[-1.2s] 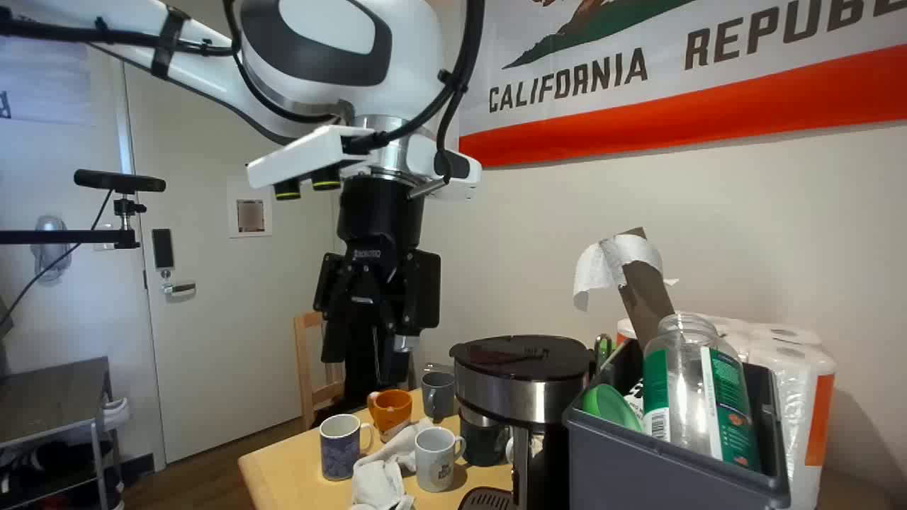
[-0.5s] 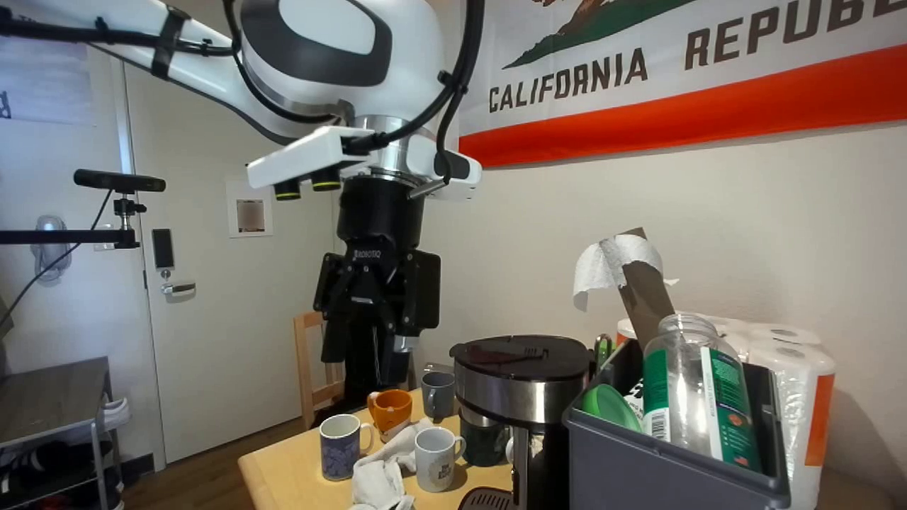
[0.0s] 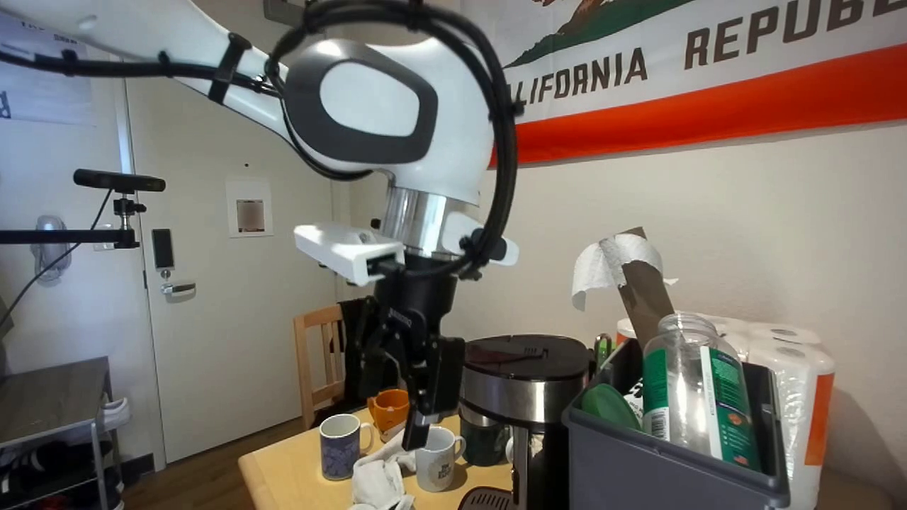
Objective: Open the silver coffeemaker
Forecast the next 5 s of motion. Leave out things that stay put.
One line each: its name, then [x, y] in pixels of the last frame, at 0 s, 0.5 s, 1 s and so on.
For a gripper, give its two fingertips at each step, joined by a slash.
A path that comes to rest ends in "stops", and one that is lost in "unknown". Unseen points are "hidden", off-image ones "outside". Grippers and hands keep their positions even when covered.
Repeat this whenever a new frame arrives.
black coffeemaker lid: [524, 354] [524, 354] [524, 354] [524, 354] [525, 352] [527, 344] [535, 333] [548, 322] [563, 316] [572, 316] [576, 316]
gripper: [411, 445]/[367, 398] [477, 490]/[448, 429] [516, 480]/[497, 415] [510, 457]/[501, 391] [514, 445]/[507, 380] [515, 433]/[509, 368] [524, 411]/[517, 346] [542, 399]/[534, 333] [556, 392]/[546, 326] [567, 382]/[554, 320] [570, 363]/[554, 307]

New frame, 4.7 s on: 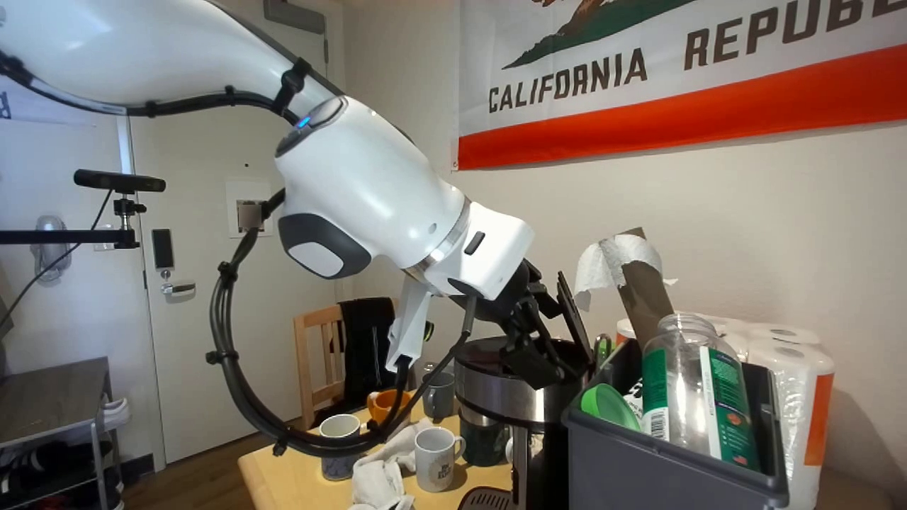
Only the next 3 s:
gripper: [570, 379]/[556, 318] [564, 351]/[547, 300] [557, 349]/[539, 304] [551, 354]/[532, 309] [516, 339]/[495, 300] [482, 321]/[459, 286] [449, 308]/[424, 278]

